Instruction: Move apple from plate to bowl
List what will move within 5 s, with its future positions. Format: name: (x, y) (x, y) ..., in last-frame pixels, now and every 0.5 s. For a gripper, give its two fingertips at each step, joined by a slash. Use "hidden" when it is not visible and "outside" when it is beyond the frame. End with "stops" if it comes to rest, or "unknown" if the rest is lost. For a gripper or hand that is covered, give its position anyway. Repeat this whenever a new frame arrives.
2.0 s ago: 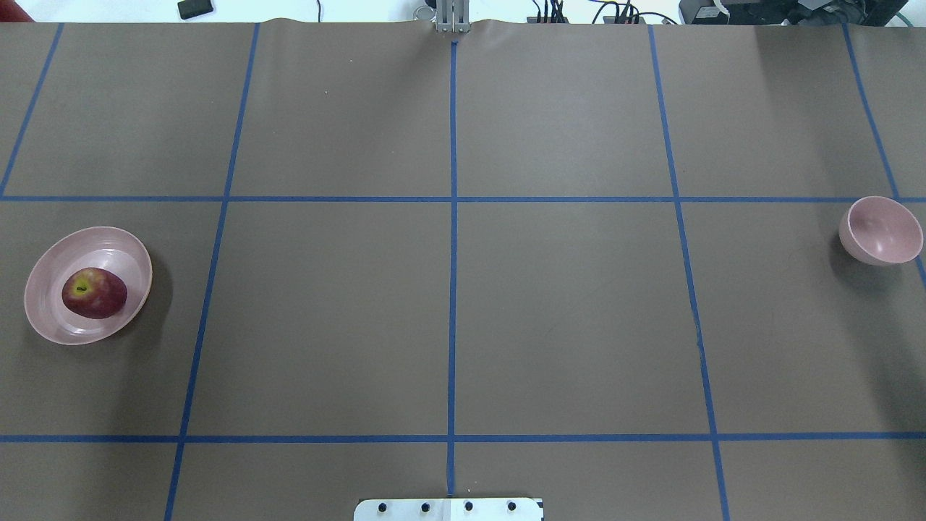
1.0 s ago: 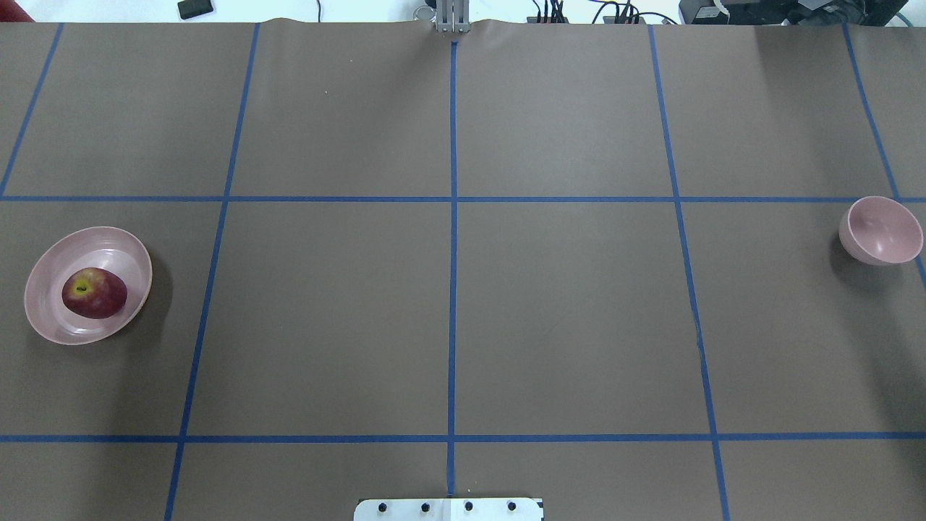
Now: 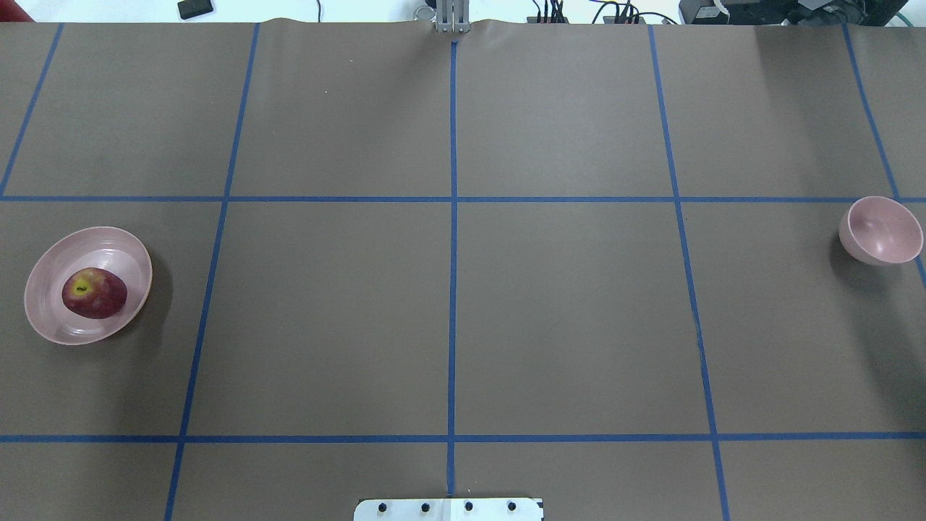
small pink bowl: (881, 230) (881, 230) (881, 230) (881, 230) (874, 225) (862, 217) (839, 207) (684, 183) (524, 203) (470, 215) (457, 223)
robot's left gripper: outside outside outside outside outside outside outside outside outside outside/(41, 207) (62, 235)/(114, 234)
robot's right gripper: outside outside (909, 225)/outside (888, 238)/outside (885, 241)/(921, 230) (892, 239)/(902, 236) (862, 204)/(864, 203) (698, 181)/(700, 181) (542, 207)/(544, 207) (500, 217)/(502, 217) (489, 224)/(491, 224)

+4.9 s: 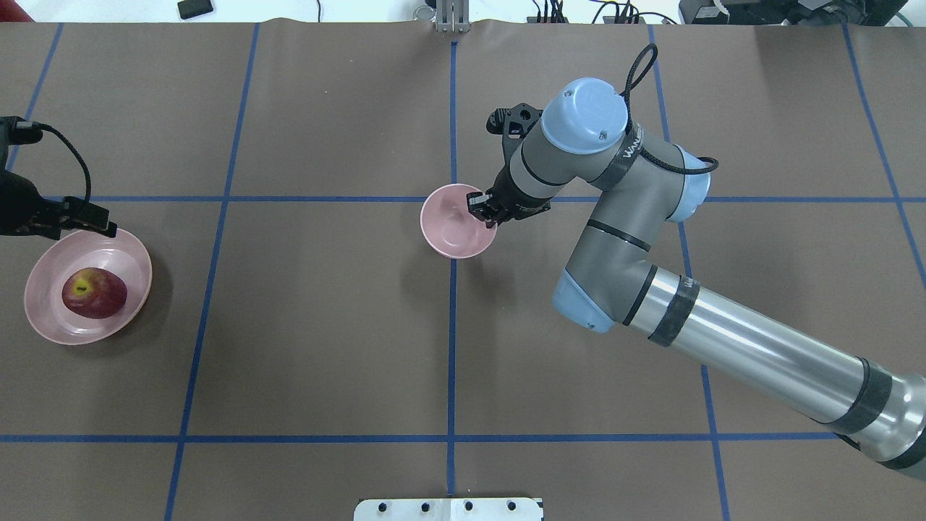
red apple: (94, 292) (94, 292) (94, 292) (109, 292) (109, 293) (107, 294) (107, 294) (106, 294) (115, 292) (182, 272) (321, 253)
robot's left gripper: (61, 232)/(113, 230) (54, 252)/(107, 250) (61, 270)/(114, 267) (68, 287)/(122, 283) (60, 296)/(115, 291) (74, 297)/(128, 292) (74, 294)/(128, 289) (81, 292)/(135, 288) (93, 293)/(140, 288) (156, 260)/(205, 252) (307, 257)/(358, 247)
robot's right gripper: (490, 222)/(493, 222) (481, 228)/(484, 228) (462, 218)/(492, 216) (456, 217)/(506, 215) (463, 218)/(513, 216) (482, 218)/(532, 217) (487, 220)/(537, 218) (560, 204)/(612, 205) (669, 197)/(724, 198) (784, 210)/(842, 203) (879, 214)/outside

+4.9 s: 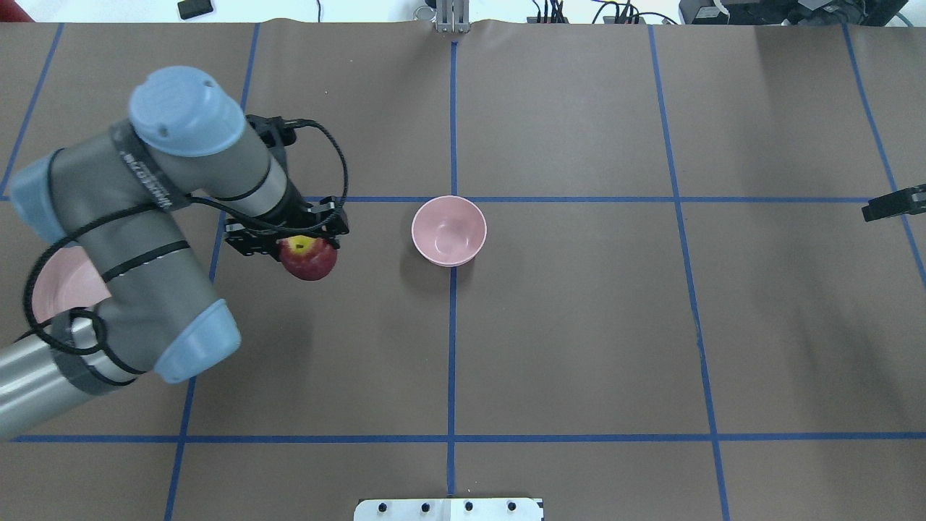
red apple: (308, 255) (401, 244) (443, 237) (449, 233) stops
robot's left gripper: (288, 256)/(339, 245) (397, 248)/(446, 238) (420, 240)/(467, 230) (426, 234)/(471, 224) (426, 232)/(471, 222) (427, 231)/(474, 221) (428, 230)/(480, 218) (397, 235)/(451, 223) (190, 249)/(247, 256) outside/(36, 252) outside
robot's right gripper: (868, 213)/(925, 202) (899, 218)/outside (896, 214)/outside (894, 212)/outside (893, 213)/outside (894, 213)/outside (893, 212)/outside (890, 207)/outside (885, 204)/outside (883, 202)/outside (893, 213)/outside

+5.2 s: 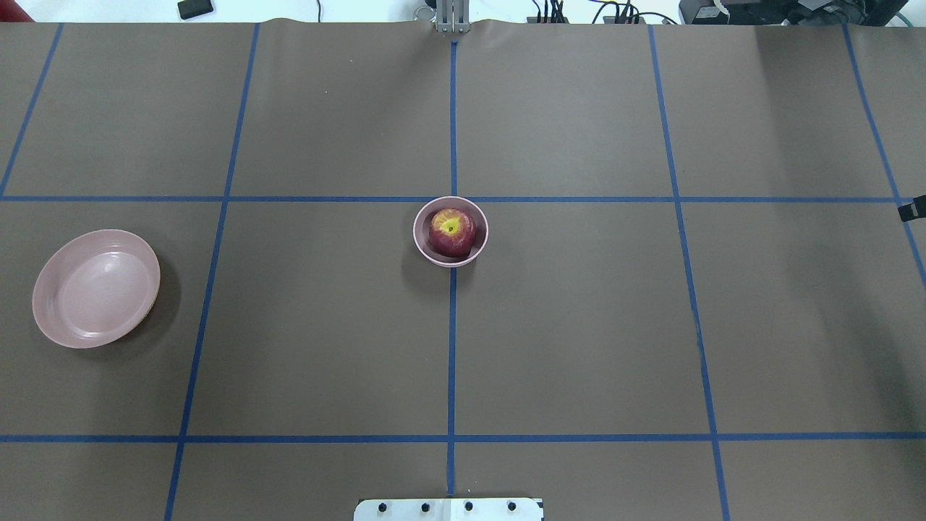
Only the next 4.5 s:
robot's right gripper: (903, 214)/outside (915, 211)/outside (915, 211)/outside (904, 213)/outside (896, 210)/outside (916, 209)/outside outside outside stops

